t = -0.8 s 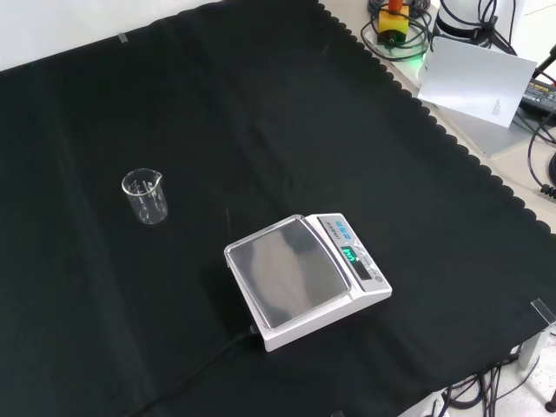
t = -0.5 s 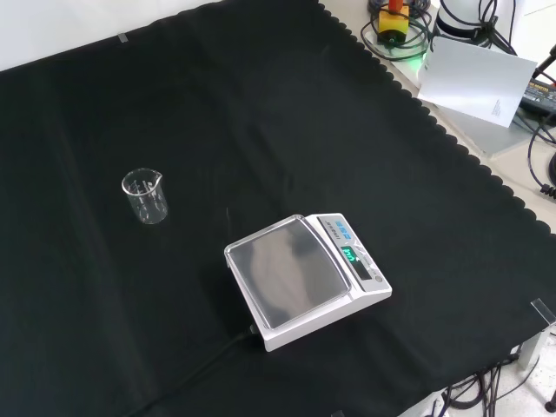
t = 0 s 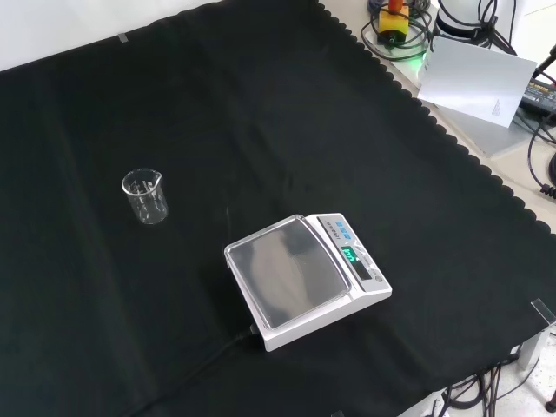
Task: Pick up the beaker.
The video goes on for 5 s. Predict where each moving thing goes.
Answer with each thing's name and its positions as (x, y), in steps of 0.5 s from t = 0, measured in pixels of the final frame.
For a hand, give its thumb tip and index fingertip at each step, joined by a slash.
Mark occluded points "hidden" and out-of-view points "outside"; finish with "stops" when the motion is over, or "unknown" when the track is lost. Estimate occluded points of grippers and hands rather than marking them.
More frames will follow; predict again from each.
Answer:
white five-fingered robot hand: outside outside (257, 32)/(173, 3) (229, 58)/(140, 31) (195, 102)/(107, 81) (177, 143)/(92, 128) (172, 167)/(92, 156) (170, 182)/(92, 174) (166, 191)/(91, 184) (165, 200)/(92, 194) (165, 205)/(100, 197)

